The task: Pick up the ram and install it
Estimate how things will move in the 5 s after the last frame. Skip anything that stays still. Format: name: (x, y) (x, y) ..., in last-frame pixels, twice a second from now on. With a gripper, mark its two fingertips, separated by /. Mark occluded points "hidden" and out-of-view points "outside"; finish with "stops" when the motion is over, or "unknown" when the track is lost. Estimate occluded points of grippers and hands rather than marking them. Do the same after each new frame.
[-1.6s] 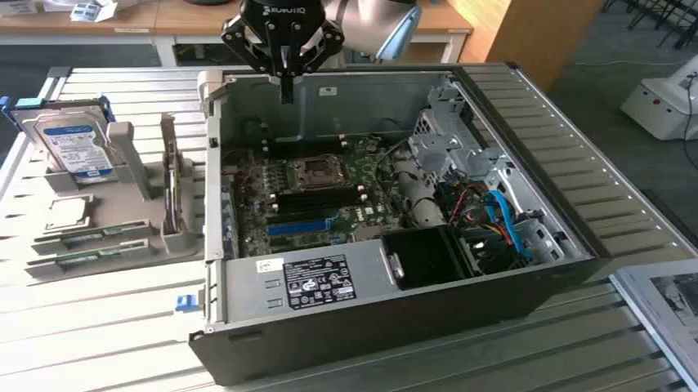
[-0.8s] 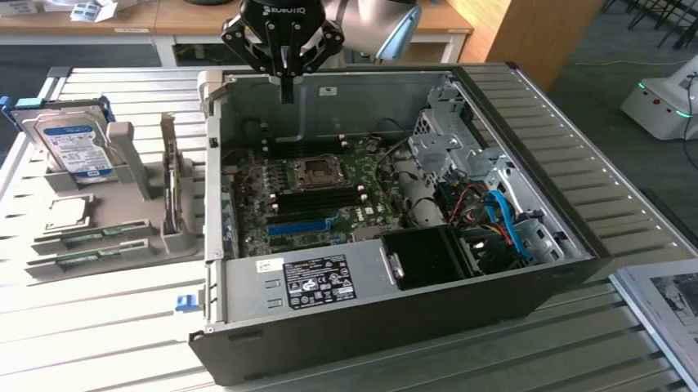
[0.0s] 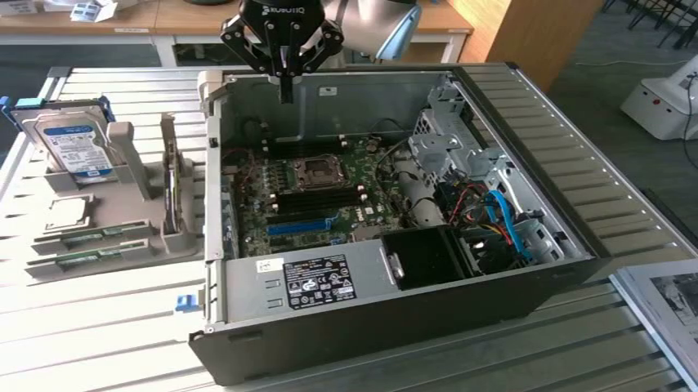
black Robotiq gripper: (284, 102)/(290, 102) (281, 102)/(287, 102) (278, 102)/(285, 102) (276, 102)/(282, 102) (273, 102)/(280, 102) (272, 103)/(279, 103) (270, 103)/(276, 103) (265, 103)/(272, 103) (260, 104)/(267, 104) stops

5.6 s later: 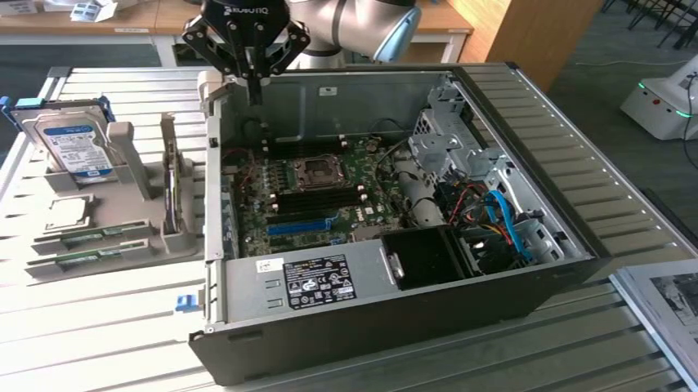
black Robotiq gripper: (253, 105)/(260, 105) (249, 105)/(256, 105) (246, 105)/(253, 105) (243, 106)/(250, 106) (241, 106)/(247, 106) (238, 106)/(245, 106) (236, 106)/(243, 106) (234, 107)/(241, 107) (231, 107)/(238, 107) (227, 107)/(233, 107) (223, 107)/(230, 107)

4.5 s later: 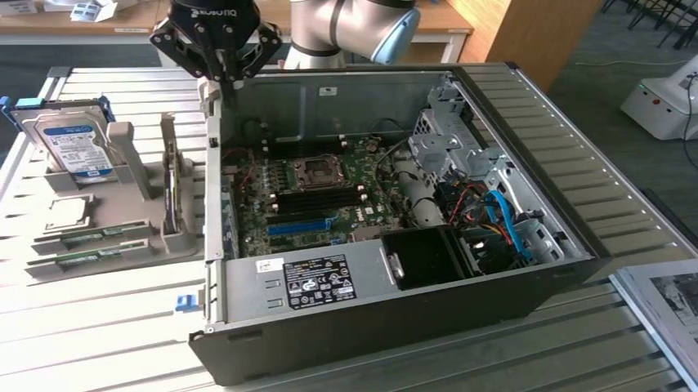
black Robotiq gripper: (227, 107)/(233, 107) (223, 107)/(230, 107) (219, 108)/(225, 108) (214, 108)/(220, 108) (210, 109)/(217, 109) (206, 109)/(213, 109) (202, 110)/(209, 110) (198, 110)/(206, 110) (194, 110)/(201, 110) (190, 111)/(197, 111) (186, 112)/(194, 112)

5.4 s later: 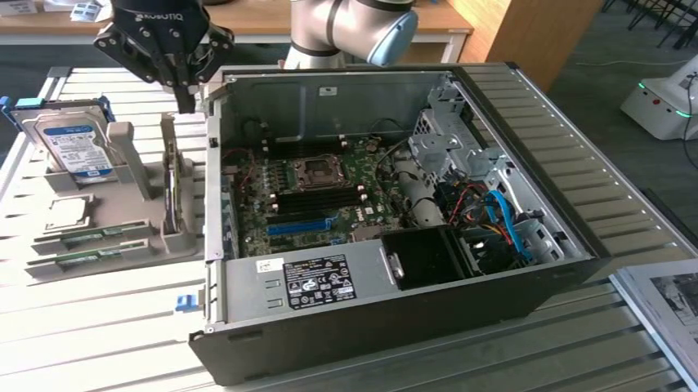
black Robotiq gripper: (183, 112)/(191, 112) (177, 113)/(185, 113) (172, 114)/(180, 114) (169, 115)/(177, 114) (166, 117)/(173, 116) (162, 118)/(169, 117) (157, 118)/(165, 118) (153, 119)/(161, 118) (149, 120)/(158, 119) (145, 121)/(154, 120) (140, 121)/(148, 121)

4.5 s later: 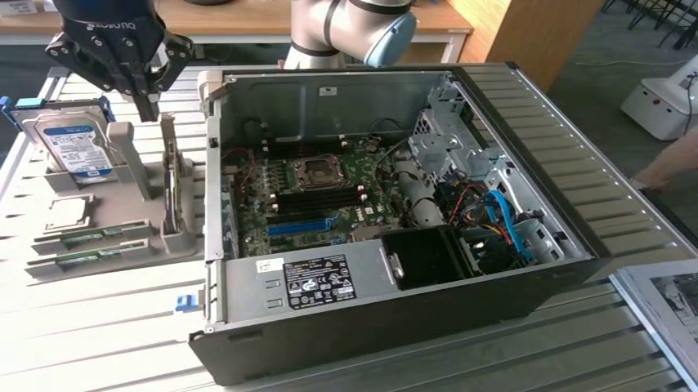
black Robotiq gripper: (145, 121)/(154, 120) (140, 121)/(148, 121) (134, 122)/(143, 122) (129, 124)/(137, 123) (123, 124)/(132, 124) (116, 125)/(125, 124) (107, 127)/(116, 125) (99, 127)/(107, 126) (90, 127)/(99, 127) (80, 128)/(88, 127) (69, 128)/(78, 127)

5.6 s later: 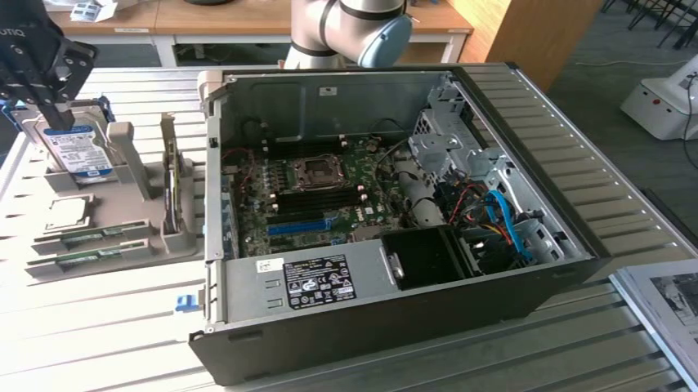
black Robotiq gripper: (58, 128)/(68, 127) (57, 128)/(67, 127) (56, 129)/(66, 128) (55, 129)/(65, 128) (53, 130)/(63, 129) (50, 131)/(60, 130) (47, 132)/(57, 131) (46, 133)/(56, 132) stops

